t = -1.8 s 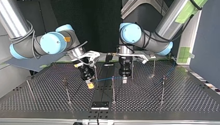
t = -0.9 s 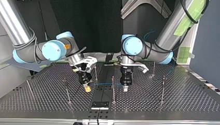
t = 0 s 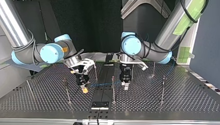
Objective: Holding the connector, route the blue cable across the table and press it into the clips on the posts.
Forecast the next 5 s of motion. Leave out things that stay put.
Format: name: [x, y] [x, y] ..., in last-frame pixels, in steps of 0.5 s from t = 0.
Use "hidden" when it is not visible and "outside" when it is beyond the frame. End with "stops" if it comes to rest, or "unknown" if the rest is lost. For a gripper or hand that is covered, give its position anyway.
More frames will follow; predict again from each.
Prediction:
blue cable with connector: [140, 72] [139, 71] [138, 70] [137, 69] [136, 68] stops
robot's left gripper: [125, 87] [123, 81] [124, 75] [116, 66] [107, 64] [105, 68] [102, 72] [99, 76] [98, 84] [96, 79] [98, 81]
robot's right gripper: [87, 88] [87, 88] [85, 88] [85, 85] [82, 80] [78, 79] [77, 79] [76, 79] [76, 79] [75, 79] [75, 80]

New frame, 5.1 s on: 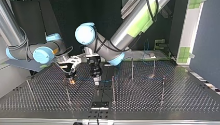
blue cable with connector: [135, 68] [135, 68] [135, 68] [135, 68] [135, 67] [134, 67] [134, 66] [134, 65] [133, 65] [132, 65] [131, 65]
robot's left gripper: [98, 83] [102, 87] [101, 88] [100, 86] [100, 83] [101, 81] [99, 77] [100, 68] [102, 62] [104, 54] [104, 53]
robot's right gripper: [75, 80] [75, 80] [75, 79] [75, 80] [75, 79] [75, 75] [76, 69] [76, 65] [79, 61] [79, 62] [78, 62]

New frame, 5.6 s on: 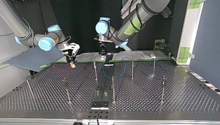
robot's left gripper: [102, 59] [103, 65] [106, 71] [106, 72] [106, 70] [106, 67] [102, 61] [91, 55] [89, 54] [88, 50] [87, 52]
robot's right gripper: [75, 64] [73, 64] [71, 67] [69, 69] [68, 69] [68, 69] [68, 69] [67, 69] [66, 69] stops

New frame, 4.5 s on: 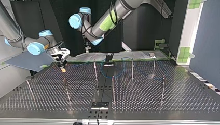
robot's left gripper: [88, 50] [87, 52] [83, 59] [83, 63] [85, 68] [84, 69] [84, 68] [84, 66] [84, 65] [85, 65] [83, 66]
robot's right gripper: [66, 68] [66, 68] [66, 68] [66, 68] [66, 68] [66, 68] [66, 68] [65, 68] [65, 68] [65, 69] [61, 73]

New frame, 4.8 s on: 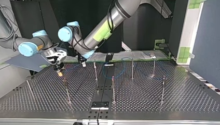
blue cable with connector: [125, 67] [122, 68] [119, 69] [118, 71] stops
robot's left gripper: [84, 66] [79, 68] [72, 76] [74, 81] [77, 79] [76, 83] [77, 87] [77, 87] [79, 85] [74, 80] [69, 69]
robot's right gripper: [63, 72] [57, 75] [48, 80] [43, 82] [46, 81] [47, 81] [43, 85] [41, 85] stops

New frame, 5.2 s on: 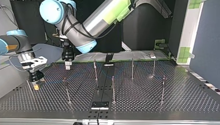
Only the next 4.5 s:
robot's left gripper: [69, 67] [69, 68] [75, 64] [84, 58] [92, 59] [106, 63] [110, 57] [114, 49] [118, 43] [120, 35]

